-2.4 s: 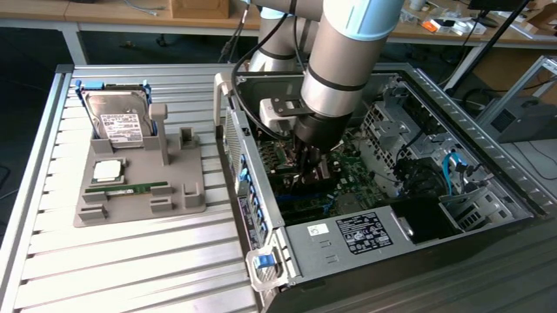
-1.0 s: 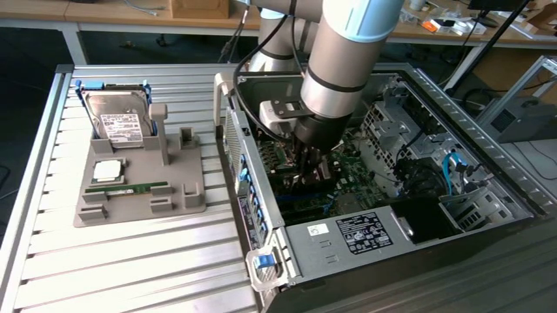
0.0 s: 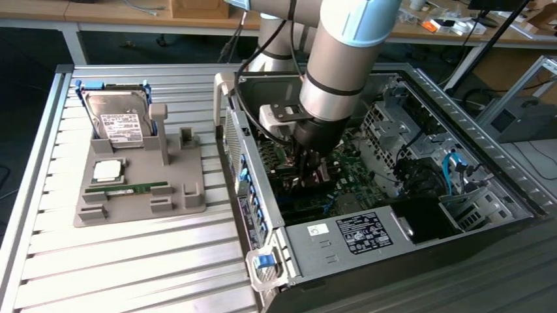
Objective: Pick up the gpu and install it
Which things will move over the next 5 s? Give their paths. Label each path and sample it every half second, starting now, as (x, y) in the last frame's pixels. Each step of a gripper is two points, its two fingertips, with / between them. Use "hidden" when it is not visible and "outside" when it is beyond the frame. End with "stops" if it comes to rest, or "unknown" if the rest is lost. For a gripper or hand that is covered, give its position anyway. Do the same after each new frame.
gripper: (296, 182)/(299, 189) (295, 177)/(301, 191) (298, 170)/(304, 184) (299, 164)/(305, 178) (301, 169)/(303, 173) (306, 170)/(306, 171) (319, 169)/(319, 169) (328, 168)/(328, 168) stops

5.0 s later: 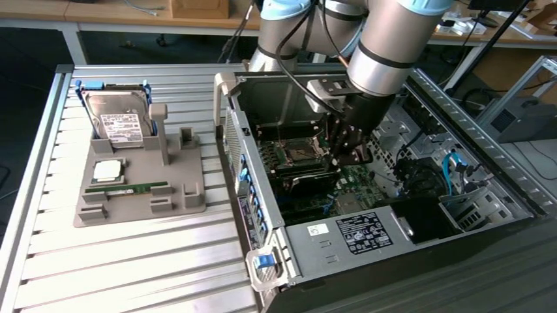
gripper: (330, 168)/(330, 168) (316, 167)/(316, 167) (304, 169)/(304, 169) (294, 172)/(294, 172) (288, 173)/(288, 173) (286, 174)/(286, 175) (285, 175)/(285, 175) (285, 176)/(285, 176) (285, 177)/(285, 177) stops

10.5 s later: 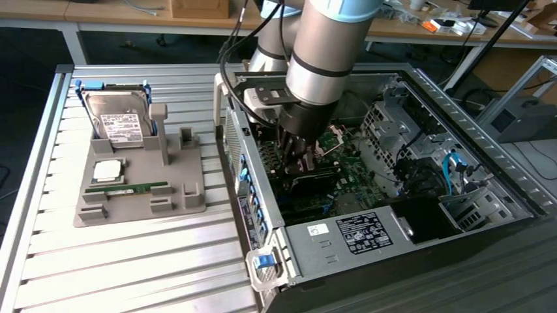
gripper: (284, 176)/(284, 176) (284, 177)/(284, 177) (284, 178)/(284, 178) (284, 179)/(284, 179) (284, 180)/(284, 180) (284, 179)/(285, 179) (286, 173)/(286, 174) (289, 174)/(289, 174) (299, 173)/(299, 174) (309, 172)/(309, 172) (314, 171)/(314, 172)

